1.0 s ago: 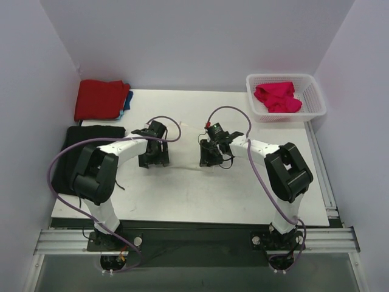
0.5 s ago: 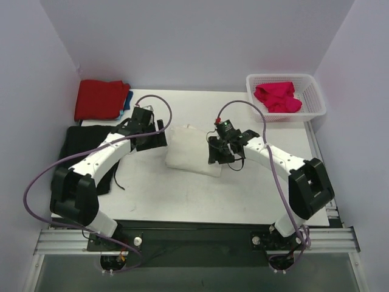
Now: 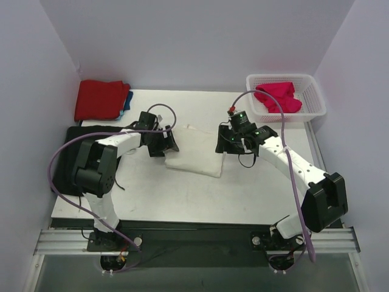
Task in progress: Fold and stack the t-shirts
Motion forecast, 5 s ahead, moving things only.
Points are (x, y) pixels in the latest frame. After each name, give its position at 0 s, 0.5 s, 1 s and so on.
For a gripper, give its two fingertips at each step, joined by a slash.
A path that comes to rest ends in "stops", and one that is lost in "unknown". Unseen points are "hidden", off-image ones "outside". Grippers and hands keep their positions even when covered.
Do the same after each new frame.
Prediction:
folded white t-shirt: (194, 151) (200, 150) (207, 149) (205, 146) (195, 140) (182, 124) (163, 109) (135, 90) (119, 91) (103, 92) (102, 92)
robot's left gripper: (165, 155)/(179, 149) (175, 150)/(186, 144) (183, 147)/(191, 144) (188, 146)/(188, 146) (175, 132)/(175, 132) (163, 110)/(163, 110) (142, 93)/(142, 93) (112, 81)/(112, 81) (79, 88)/(79, 88) (72, 96)/(83, 90) (78, 88)/(92, 81)
robot's right gripper: (217, 151)/(228, 151) (222, 152)/(233, 153) (225, 152)/(235, 153) (227, 151)/(237, 152) (227, 151)/(237, 152) (226, 149)/(236, 150) (224, 145)/(233, 147) (221, 142)/(230, 144) (210, 144)/(219, 146) stops

